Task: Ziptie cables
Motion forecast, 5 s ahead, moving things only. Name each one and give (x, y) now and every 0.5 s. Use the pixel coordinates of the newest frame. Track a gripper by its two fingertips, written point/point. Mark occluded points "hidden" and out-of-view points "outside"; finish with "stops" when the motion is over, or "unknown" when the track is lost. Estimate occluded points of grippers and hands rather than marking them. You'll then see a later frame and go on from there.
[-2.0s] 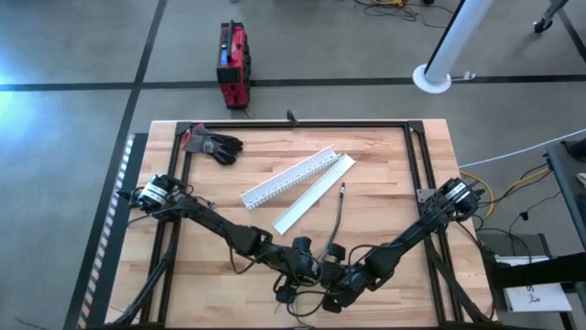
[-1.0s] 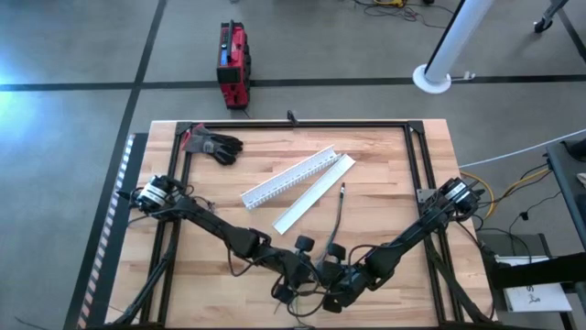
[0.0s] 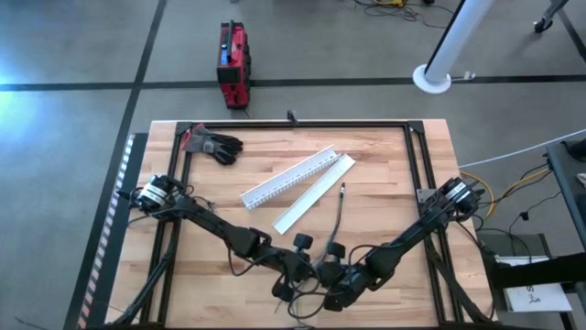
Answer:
right gripper: (314, 272)/(314, 277) (317, 270)/(316, 280) (319, 270)/(318, 280) (321, 273)/(321, 277) (330, 281)/(330, 284) (329, 270)/(326, 281) (321, 266)/(318, 277) (318, 266)/(316, 276) (317, 269)/(316, 275) stops

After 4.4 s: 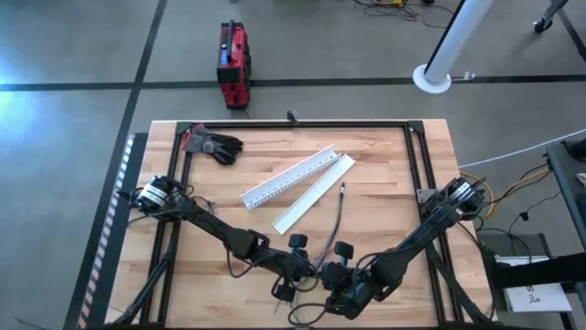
black zip tie: (313, 274) (313, 274) (313, 274) (313, 274) (314, 274) (315, 274) (317, 274) (320, 275) stops
right gripper: (316, 272)/(316, 276) (315, 271)/(315, 275) (315, 270)/(315, 274) (314, 270)/(314, 273) (315, 270)/(315, 274) (317, 271)/(317, 275) (319, 272)/(319, 276) (326, 275)/(326, 279) (337, 279)/(337, 281) (324, 272)/(323, 279) (311, 267)/(309, 276)

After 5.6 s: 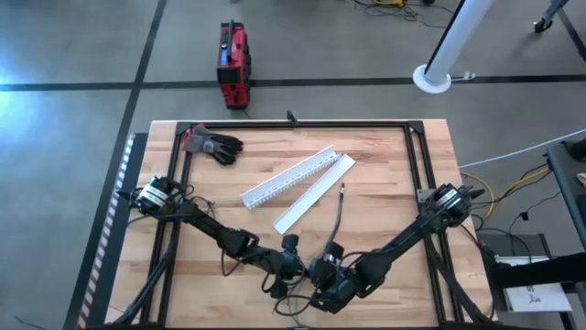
black zip tie: hidden hidden hidden hidden (324, 282) (331, 282) (332, 284) (329, 296) (327, 300) stops
right gripper: (306, 269)/(305, 276) (305, 271)/(305, 275) (304, 272)/(304, 275) (304, 272)/(304, 276) (311, 275)/(311, 278) (325, 279)/(325, 281) (333, 271)/(333, 277) (337, 264)/(336, 277) (332, 253)/(331, 267) (324, 241)/(323, 254) (318, 264)/(317, 277)

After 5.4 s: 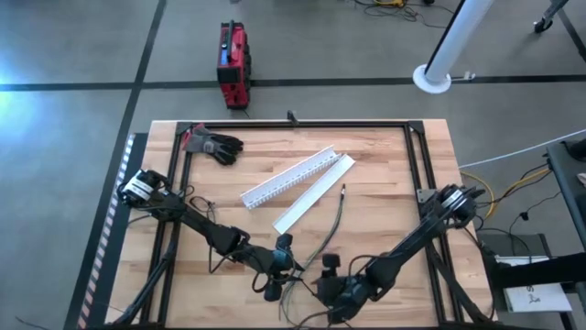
left gripper: (306, 270)/(301, 280) (309, 270)/(304, 281) (303, 267)/(299, 280) (302, 268)/(297, 280) (301, 269)/(297, 279) (301, 270)/(298, 278) (299, 271)/(297, 276) (299, 268)/(297, 274) (302, 261)/(300, 268) (304, 257)/(303, 264) (304, 257)/(303, 264)
right gripper: (312, 282)/(311, 295) (312, 288)/(310, 297) (313, 290)/(311, 297) (312, 287)/(310, 292) (310, 285)/(309, 289) (309, 285)/(308, 289) (309, 284)/(308, 288) (314, 279)/(314, 284) (325, 256)/(325, 265) (327, 224)/(330, 237) (326, 209)/(333, 218)

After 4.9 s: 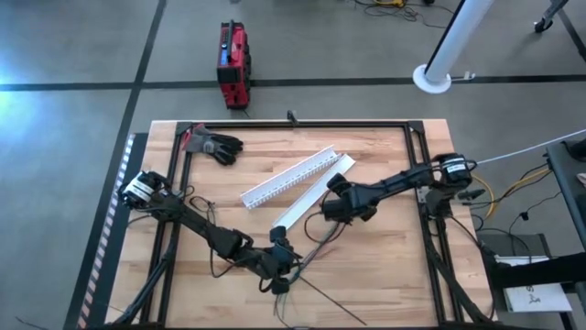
bundle of thin wires: (311, 256) (311, 256) (311, 255) (303, 240) (285, 201) (272, 175) (272, 163) (262, 177) (246, 171) (248, 148) (249, 142)
black zip tie: (331, 300) (331, 301) (328, 301) (331, 283) (299, 236) (277, 218) (275, 193) (269, 214) (250, 212) (251, 187) (250, 176)
left gripper: (304, 257)/(303, 264) (304, 257)/(303, 264) (304, 257)/(303, 264) (305, 257)/(304, 264) (306, 258)/(305, 265) (307, 259)/(307, 265) (308, 261)/(308, 267) (277, 255)/(277, 262) (255, 257)/(256, 262) (246, 242)/(248, 247) (241, 231)/(244, 236)
right gripper: (325, 209)/(331, 219) (328, 207)/(337, 215) (324, 209)/(328, 214) (316, 194)/(318, 197) (296, 147)/(297, 151) (277, 130)/(277, 134) (270, 121)/(270, 125) (252, 133)/(252, 137) (235, 126)/(235, 129) (247, 108)/(247, 112) (251, 106)/(251, 109)

